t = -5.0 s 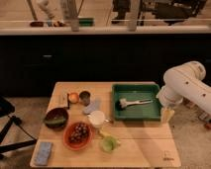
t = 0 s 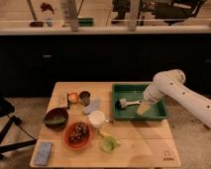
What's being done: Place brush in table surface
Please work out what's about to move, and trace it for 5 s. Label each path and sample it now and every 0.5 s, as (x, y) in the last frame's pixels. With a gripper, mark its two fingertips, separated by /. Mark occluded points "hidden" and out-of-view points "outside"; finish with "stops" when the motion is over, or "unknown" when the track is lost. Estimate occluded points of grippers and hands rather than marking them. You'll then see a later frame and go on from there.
robot's right gripper: (138, 112)/(143, 94) (136, 114)/(140, 96) (134, 115)/(139, 98) (134, 113)/(139, 96) (135, 108)/(139, 91) (137, 109)/(136, 90) (137, 108)/(135, 90) (137, 108)/(135, 92) (139, 110)/(136, 94) (137, 109)/(136, 97) (137, 105)/(137, 103)

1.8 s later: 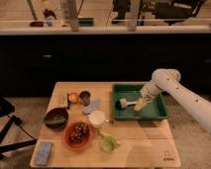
white dish brush with black bristles: (133, 103) (133, 103) (133, 103) (133, 103) (133, 104) (133, 104) (133, 104) (133, 105) (133, 106) (133, 107) (133, 108)
robot's right gripper: (135, 109)/(139, 92) (136, 108)/(136, 90) (137, 109)/(135, 91) (137, 108)/(134, 91) (138, 110)/(136, 93) (138, 111)/(136, 96) (137, 107)/(136, 101) (137, 104)/(137, 103) (137, 102)/(137, 100) stops

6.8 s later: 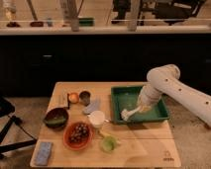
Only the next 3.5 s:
white dish brush with black bristles: (133, 112) (136, 115) (137, 108) (137, 108) (135, 115) (135, 126) (135, 132) (136, 134)
robot's right gripper: (139, 109)/(139, 107) (142, 112)/(142, 111) (144, 105)/(144, 103) (145, 105)/(144, 103) (145, 110)/(144, 108) (146, 120)/(145, 118) (146, 127)/(145, 125) (146, 132)/(146, 130)

